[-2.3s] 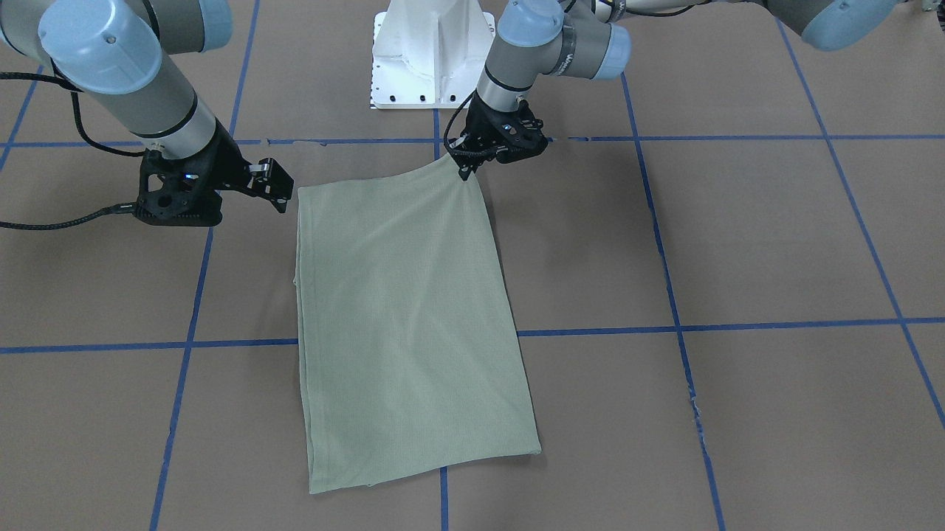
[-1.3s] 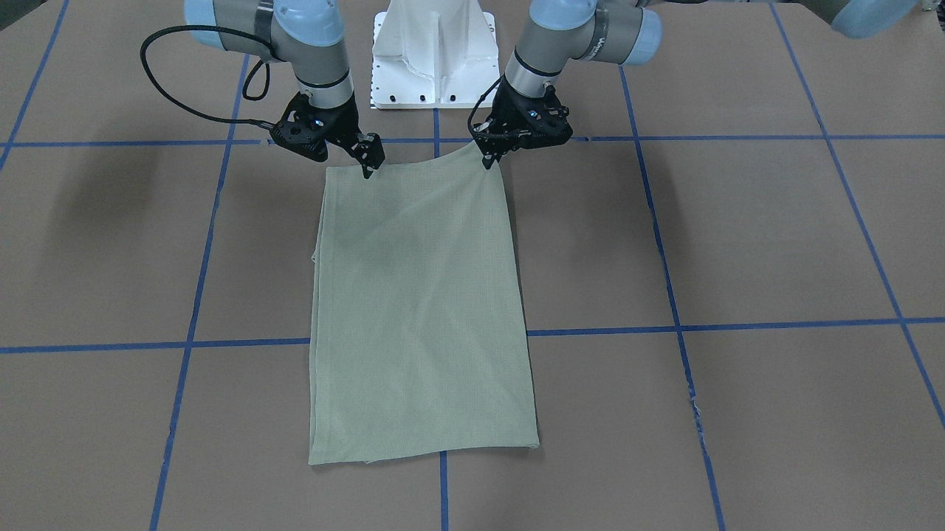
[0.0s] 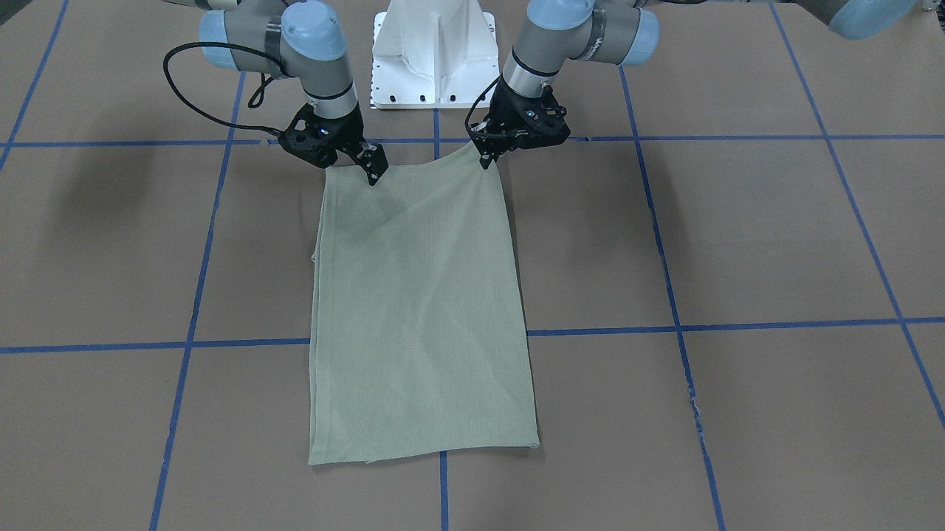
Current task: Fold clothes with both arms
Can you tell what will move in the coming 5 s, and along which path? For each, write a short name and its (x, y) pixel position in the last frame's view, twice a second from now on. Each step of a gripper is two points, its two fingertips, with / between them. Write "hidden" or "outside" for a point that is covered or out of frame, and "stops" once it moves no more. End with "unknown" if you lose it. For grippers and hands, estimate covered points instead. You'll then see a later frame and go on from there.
pale green cloth: (421, 313) (421, 313) (421, 313) (421, 308) (422, 276) (424, 244) (425, 237) (426, 244) (428, 263) (430, 281) (430, 289)
robot's left gripper: (487, 166)/(484, 166) (487, 166)/(484, 167) (487, 166)/(484, 167) (487, 166)/(484, 167) (484, 158)/(481, 159) (471, 106)/(468, 106) (477, 85)/(474, 85) (479, 137)/(476, 138) (484, 210)/(480, 210) (497, 251)/(493, 252) (552, 296)/(513, 305)
robot's right gripper: (375, 183)/(337, 164) (381, 187)/(343, 168) (375, 187)/(351, 175) (366, 183)/(364, 182) (368, 176)/(366, 175) (364, 121)/(363, 120) (362, 105)/(360, 104) (358, 162)/(356, 161) (352, 230)/(350, 229) (360, 290)/(359, 288) (366, 322)/(352, 310)

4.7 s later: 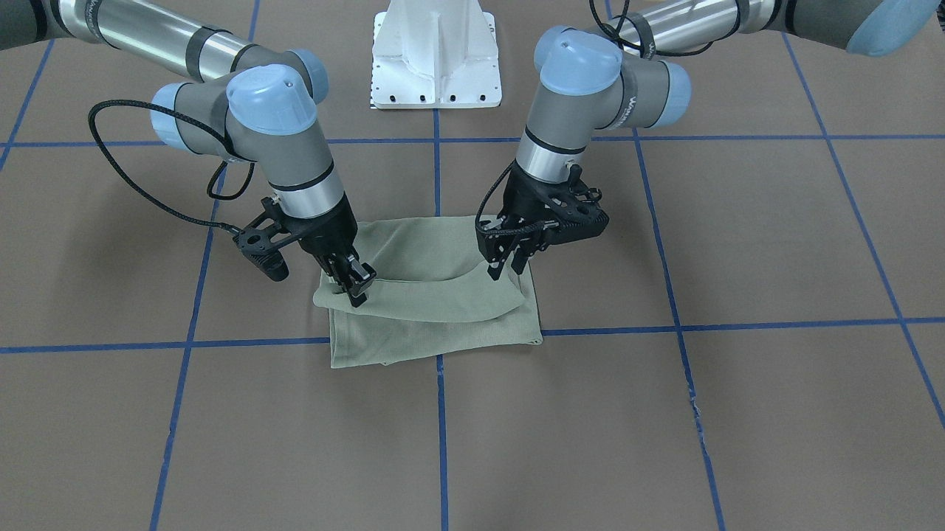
robot's left gripper: (511, 269)/(494, 273) (575, 305)/(526, 317) (637, 321)/(581, 329) (723, 337)/(662, 339) (738, 338)/(677, 340) (739, 338)/(678, 340) (742, 338)/(681, 341) (745, 339)/(684, 342) stops
robot's right gripper: (360, 305)/(357, 302) (374, 329)/(349, 309) (401, 303)/(359, 283) (438, 252)/(384, 251) (460, 238)/(409, 245) (470, 264)/(420, 270) (484, 295)/(431, 300) (495, 348)/(439, 351) (506, 360)/(446, 364) (483, 317)/(426, 315) (468, 302)/(414, 298)

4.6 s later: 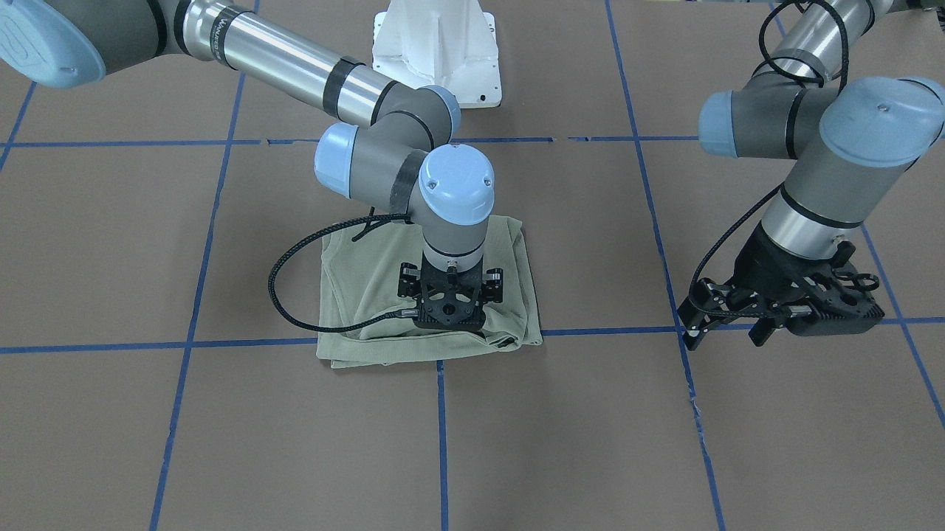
robot's left gripper: (751, 341)/(689, 344) (751, 341)/(689, 344) (749, 342)/(687, 344) (747, 342)/(685, 344) (748, 342)/(686, 345) (798, 348)/(730, 340) outside/(880, 316) outside outside outside outside
robot's right gripper: (479, 312)/(424, 309) (467, 303)/(413, 300) (459, 332)/(405, 330) (441, 371)/(386, 368) (424, 398)/(364, 394) (304, 402)/(239, 401) (39, 383)/outside outside outside outside outside

